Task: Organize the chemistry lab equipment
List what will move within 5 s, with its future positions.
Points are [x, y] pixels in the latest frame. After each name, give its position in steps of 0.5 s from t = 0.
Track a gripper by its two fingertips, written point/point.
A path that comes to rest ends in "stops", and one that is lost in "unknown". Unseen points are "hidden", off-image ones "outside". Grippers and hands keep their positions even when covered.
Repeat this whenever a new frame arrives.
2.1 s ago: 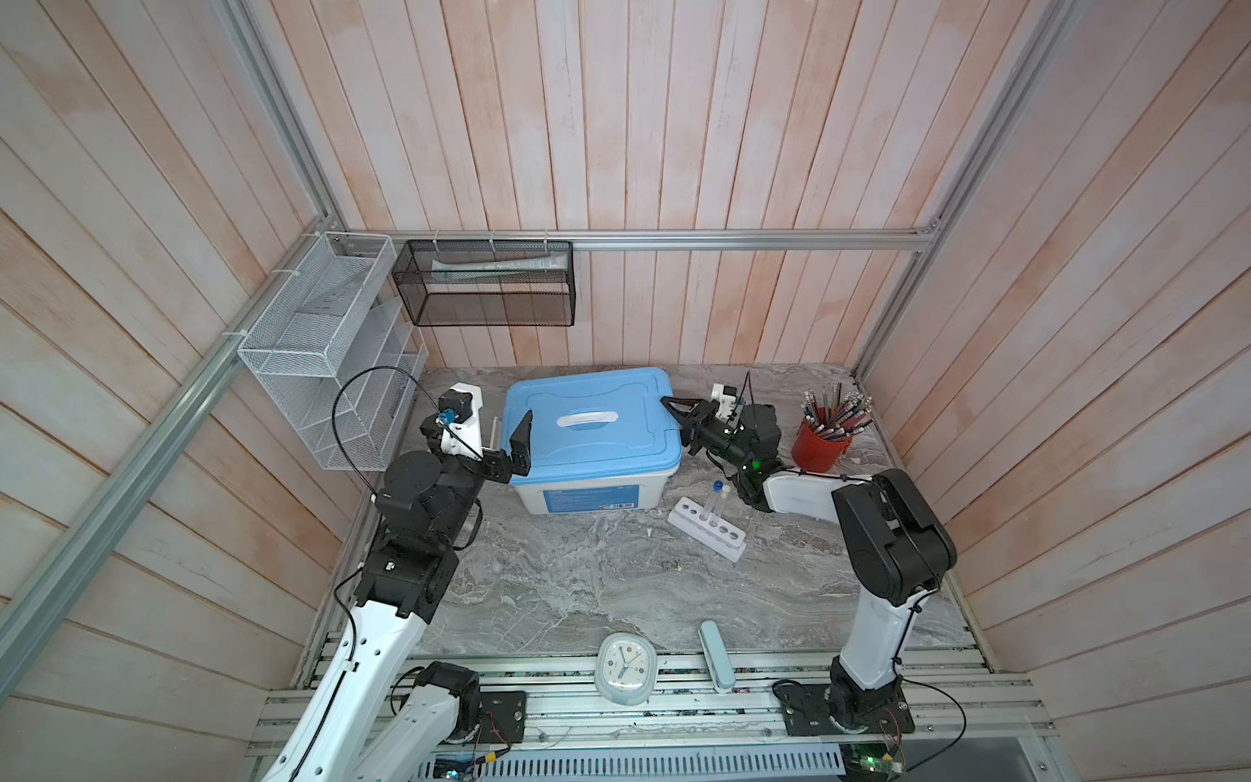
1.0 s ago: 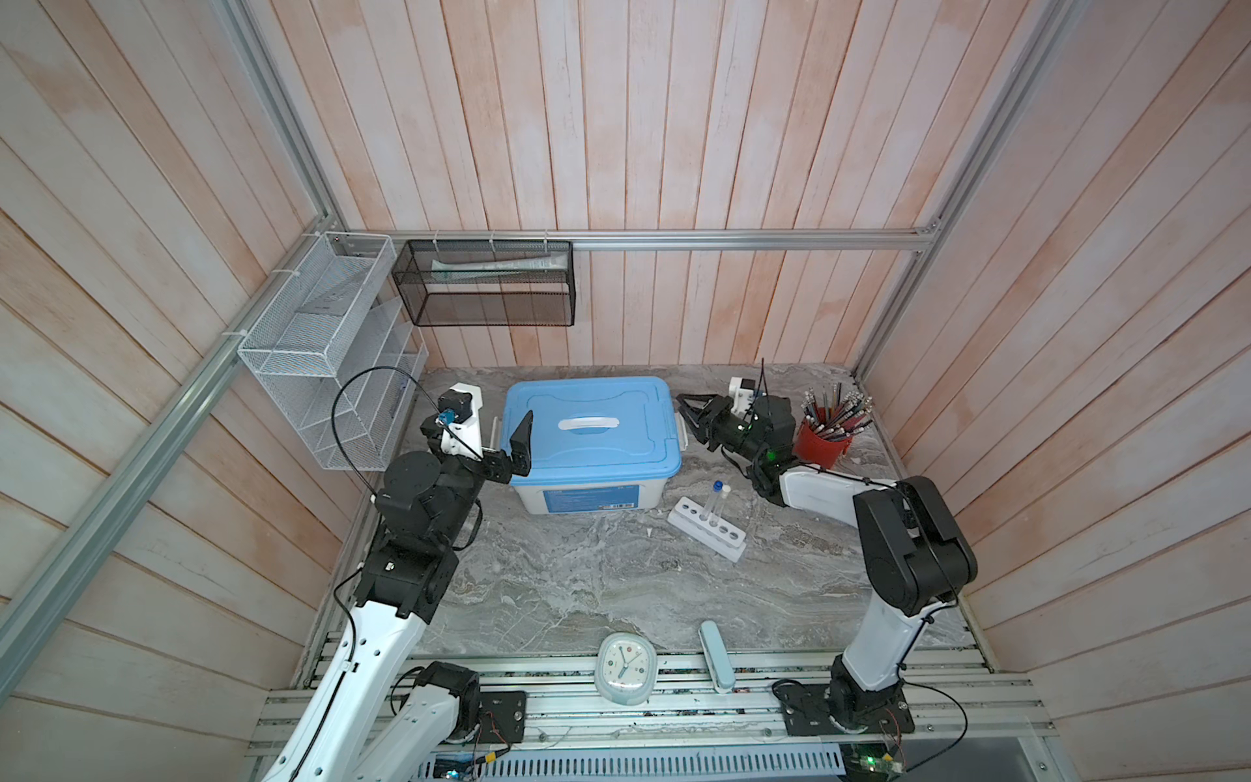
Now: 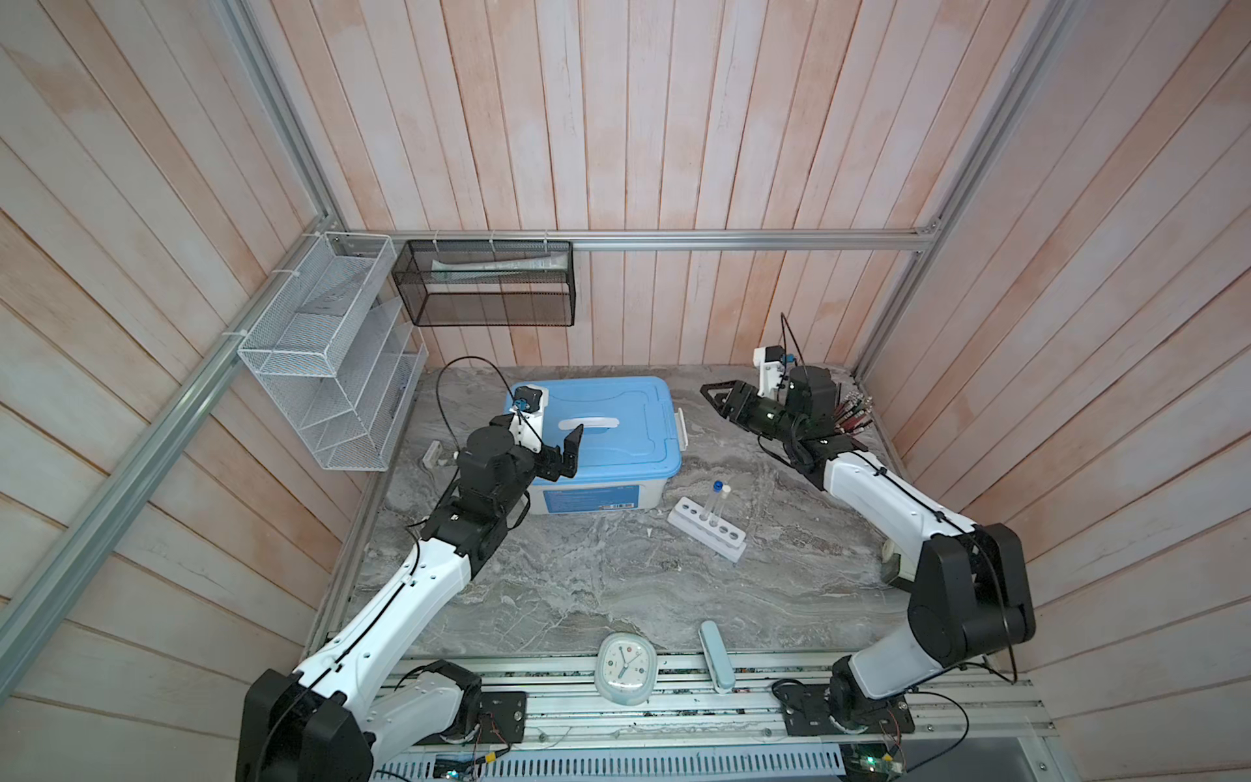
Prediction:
robot's left gripper: [529, 412]/[580, 427] [550, 398]/[597, 411] [561, 409]/[606, 425] [563, 413]/[607, 430] stops
robot's right gripper: [702, 388]/[715, 397] [709, 412]/[728, 419] [707, 426]/[729, 434] [700, 427]/[721, 433] [684, 430]/[703, 437] [673, 431]/[691, 437] [666, 430]/[682, 436] [665, 427]/[678, 432] stops

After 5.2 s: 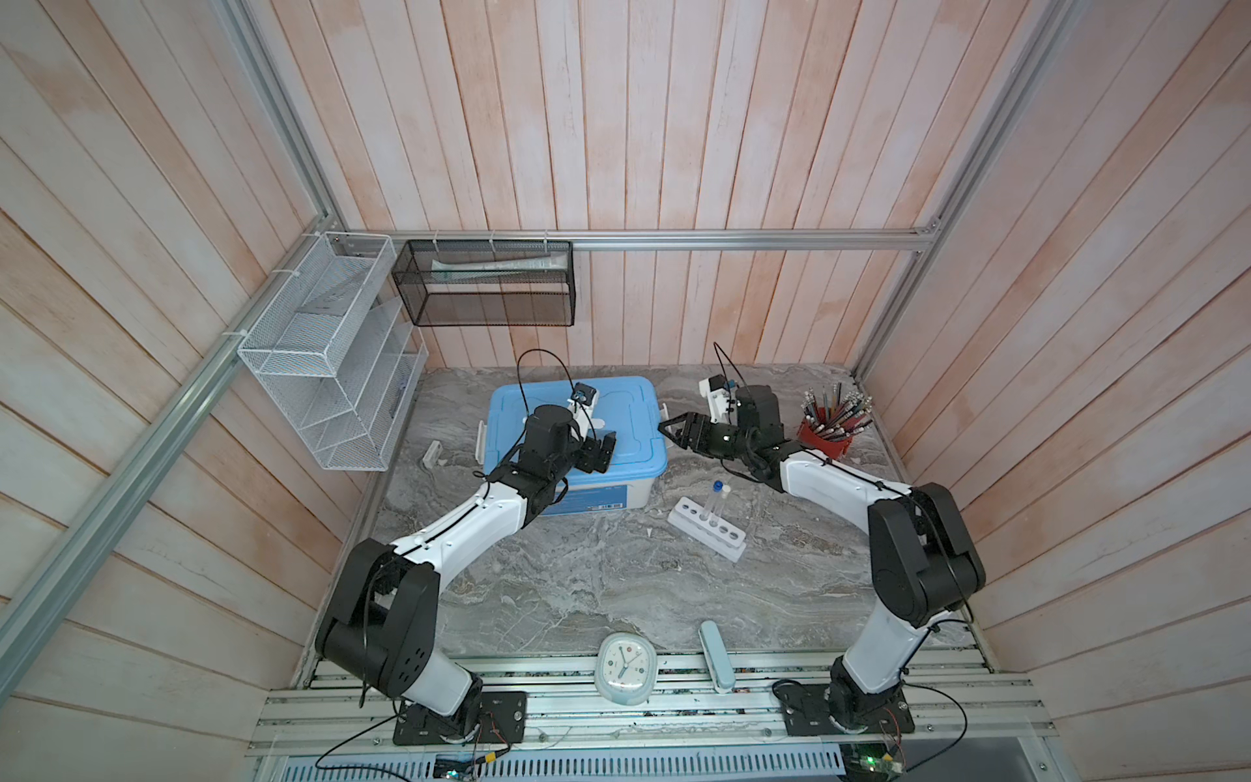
robot's left gripper: [570, 417]/[614, 435] [572, 418]/[615, 436] [572, 418]/[615, 436] [572, 418]/[615, 436] [574, 418]/[617, 436] [574, 418]/[617, 436] [573, 420]/[616, 437] [573, 420]/[616, 438] [572, 421]/[615, 439] [547, 404]/[594, 416] [458, 444]/[496, 428]
robot's right gripper: [659, 427]/[675, 434] [651, 425]/[666, 432] [645, 427]/[658, 432] [645, 422]/[657, 426] [645, 421]/[657, 425] [646, 420]/[657, 424] [648, 418]/[660, 421] [649, 415]/[660, 417] [648, 417]/[660, 419] [643, 412]/[663, 415] [621, 393]/[648, 386]

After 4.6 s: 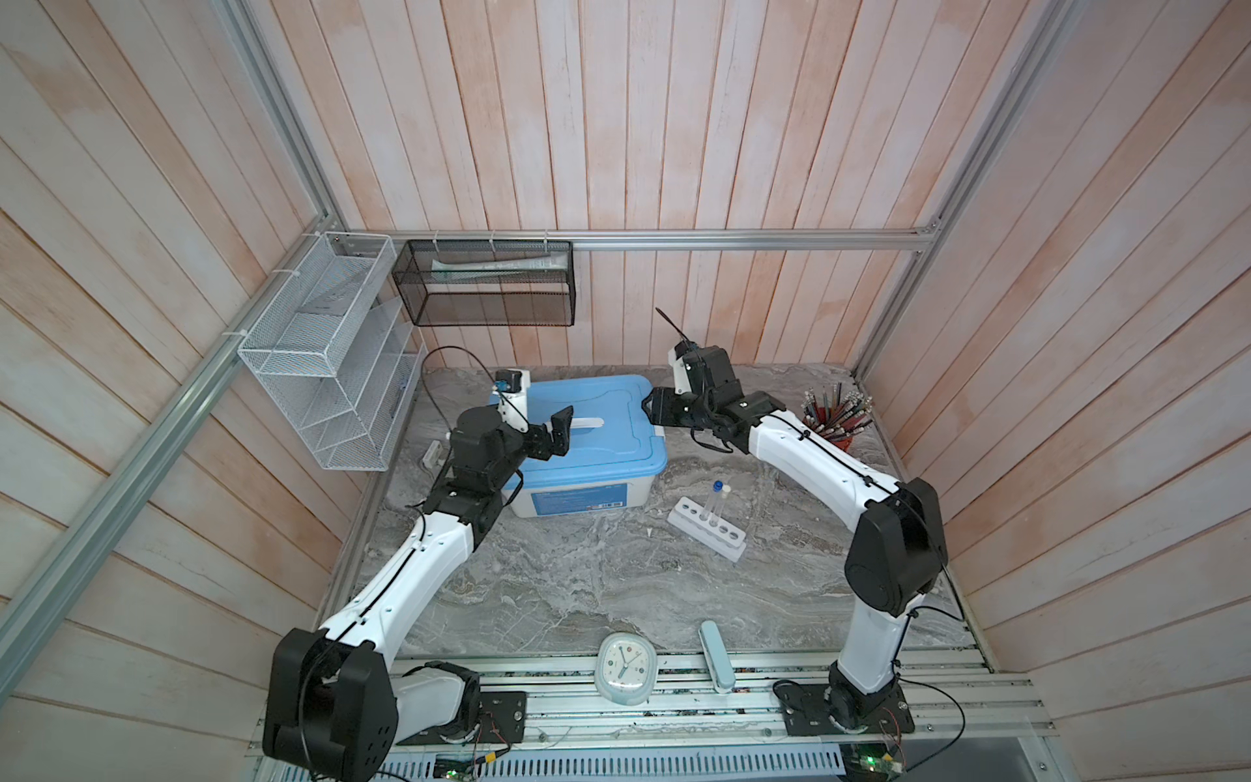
robot's left gripper: [524, 403]/[572, 410] [457, 444]/[493, 427] [450, 450]/[482, 430] [454, 453]/[484, 432] [459, 452]/[486, 430] [468, 457]/[494, 435] [477, 447]/[502, 427] [483, 447]/[507, 429] [490, 445]/[511, 429] [490, 444]/[510, 430] [493, 432]/[516, 423]
robot's right gripper: [642, 405]/[664, 406] [607, 394]/[633, 384] [554, 428]/[578, 410] [556, 430]/[579, 411] [557, 430]/[581, 412] [567, 429]/[591, 413] [570, 429]/[593, 414] [575, 425]/[599, 412] stops

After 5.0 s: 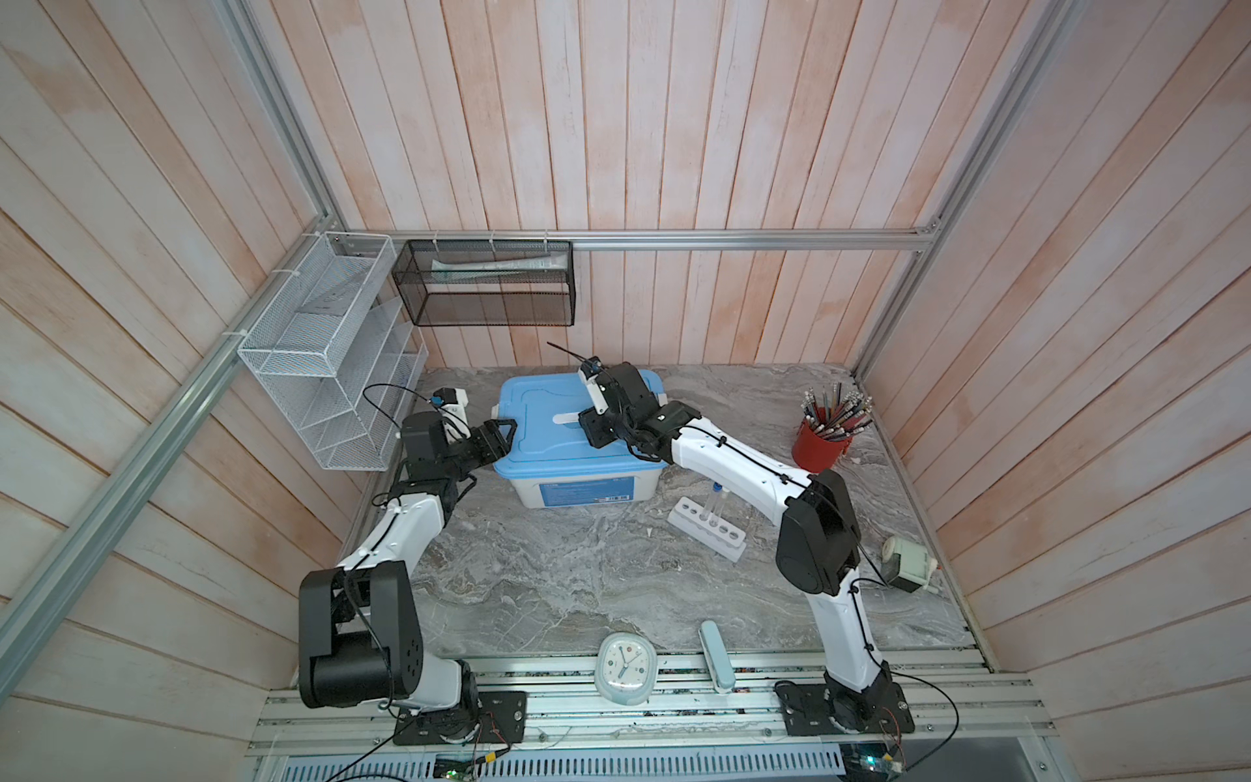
robot's left gripper: [493, 432]/[516, 423] [494, 433]/[518, 426] [494, 433]/[519, 428] [495, 432]/[521, 428] [496, 431]/[523, 428] [496, 430]/[523, 428] [496, 417]/[524, 416] [458, 417]/[497, 411] [439, 425]/[483, 415] [421, 441]/[469, 425] [409, 472]/[455, 451]
robot's right gripper: [580, 422]/[602, 411] [580, 422]/[602, 411] [580, 422]/[602, 412] [580, 422]/[601, 412] [580, 422]/[601, 412] [580, 422]/[601, 412] [580, 422]/[601, 412] [578, 421]/[602, 410] [601, 411]/[627, 400] [682, 391]/[718, 383] [759, 425]/[814, 425]

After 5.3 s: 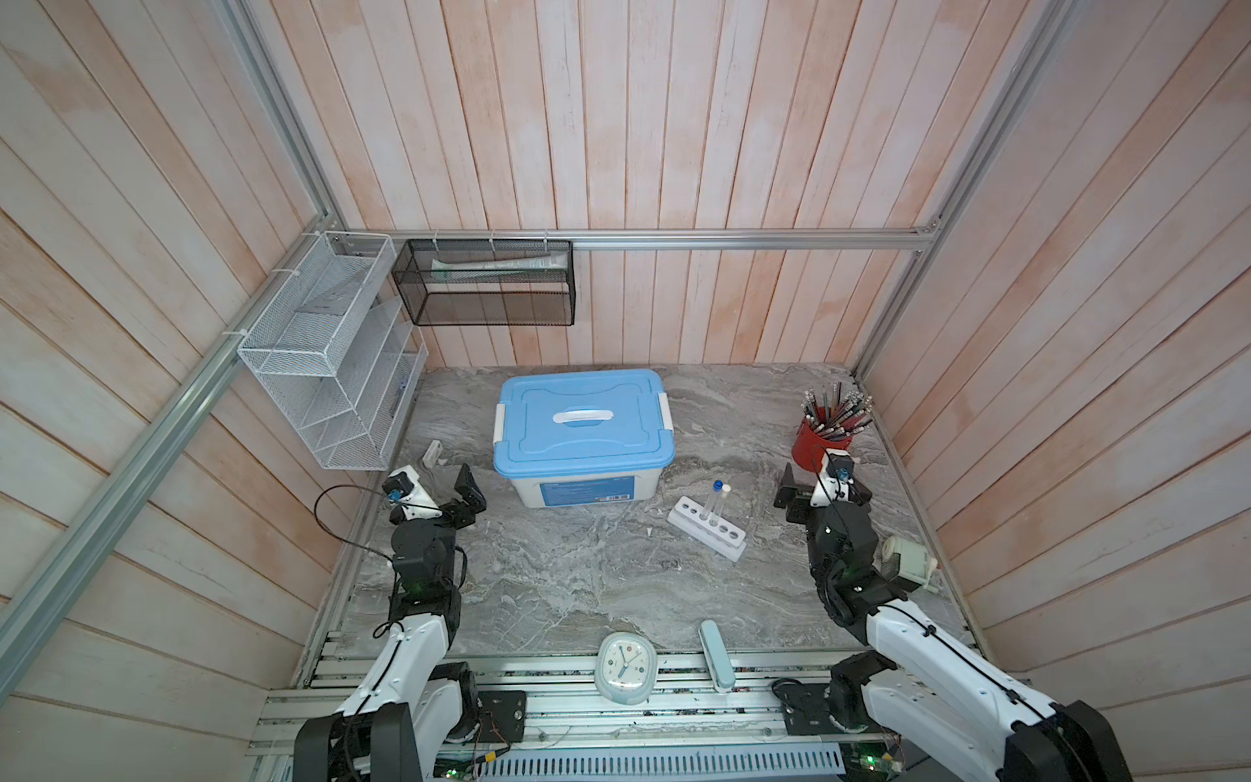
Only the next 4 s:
robot's left gripper: [419, 486]/[465, 467] [444, 485]/[491, 474] [451, 482]/[499, 476] stops
robot's right gripper: [790, 465]/[844, 472] [805, 475]/[857, 487] stops

